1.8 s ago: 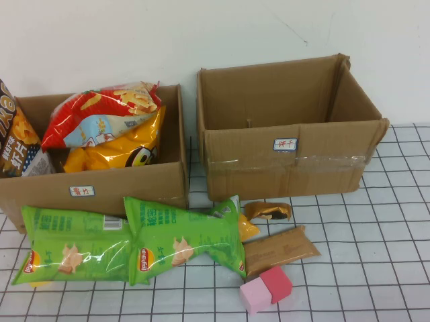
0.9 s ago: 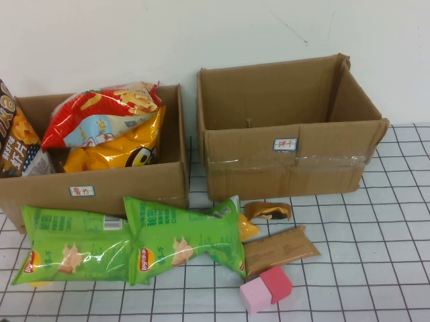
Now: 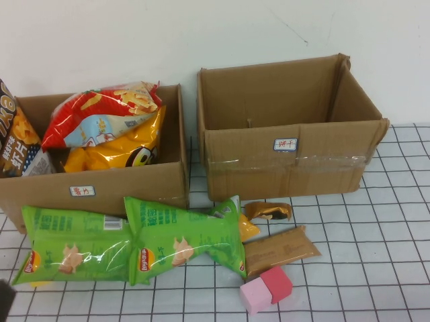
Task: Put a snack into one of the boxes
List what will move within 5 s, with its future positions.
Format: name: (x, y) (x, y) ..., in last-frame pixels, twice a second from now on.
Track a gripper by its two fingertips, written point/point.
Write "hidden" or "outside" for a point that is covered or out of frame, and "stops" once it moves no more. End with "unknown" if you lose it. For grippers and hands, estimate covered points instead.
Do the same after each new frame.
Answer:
green Lay's chip bag: (185, 237) (185, 237) (185, 237) (185, 237) (186, 238) (188, 239) (179, 228) (159, 204) (132, 163) (104, 122) (104, 119)
long brown biscuit packet: (275, 252) (275, 252) (275, 252) (275, 252) (275, 252) (275, 252) (271, 255) (265, 258) stops
robot's left gripper: (3, 290)/(4, 290) (55, 208)/(89, 206) (111, 201)/(139, 196) (136, 202)/(167, 201) (134, 216)/(165, 211) (147, 216)/(158, 213) (162, 212)/(162, 212) (151, 165)/(152, 165) (115, 74)/(115, 74) (71, 36)/(71, 36) (91, 94)/(91, 94)

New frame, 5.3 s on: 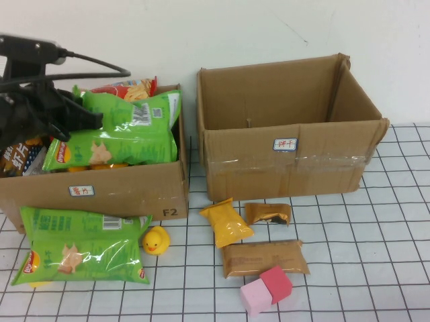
green Lay's chip bag: (114, 131) (114, 133) (114, 135) (113, 138) (101, 142) stops
robot's left gripper: (85, 102)/(85, 102) (61, 93)/(93, 97) (53, 43)/(90, 47) (120, 118)/(120, 118) (99, 81)/(99, 81) (19, 73)/(19, 73) (4, 275)/(4, 275) outside outside outside (2, 302)/(2, 302)
robot's right gripper: outside outside outside outside outside outside outside (403, 244)/(403, 244) (291, 233)/(294, 221) (269, 258)/(265, 223) (265, 276)/(261, 242)

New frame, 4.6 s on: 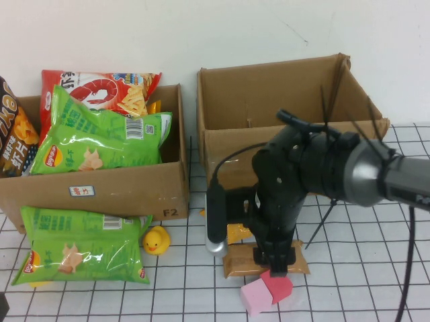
long brown biscuit packet: (265, 258) (263, 257) (261, 256) (259, 256) (260, 255) (260, 259) (261, 266) (264, 203) (286, 76) (316, 89) hidden
pink cube: (256, 297) (253, 300) (250, 303) (247, 305) (251, 311) stops
red cube: (276, 284) (273, 284) (270, 283) (267, 282) (279, 282) (279, 284) (275, 296) (280, 295) stops
robot's right gripper: (267, 262)/(263, 227) (264, 275)/(261, 242) (257, 273)/(256, 242) (247, 279)/(247, 250) (249, 274)/(248, 245) (254, 278)/(253, 250) (254, 281)/(252, 256) (255, 214)/(256, 186) (276, 58)/(300, 36) (304, 62)/(330, 49) outside

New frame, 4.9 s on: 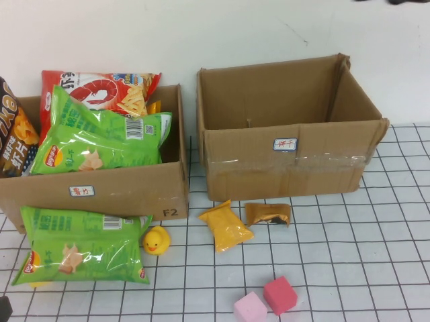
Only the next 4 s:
robot's left gripper: (4, 305)/(4, 305) (4, 305)/(4, 305) (4, 305)/(4, 305) (5, 306)/(5, 306) (5, 307)/(5, 307) (5, 307)/(5, 307) outside outside outside

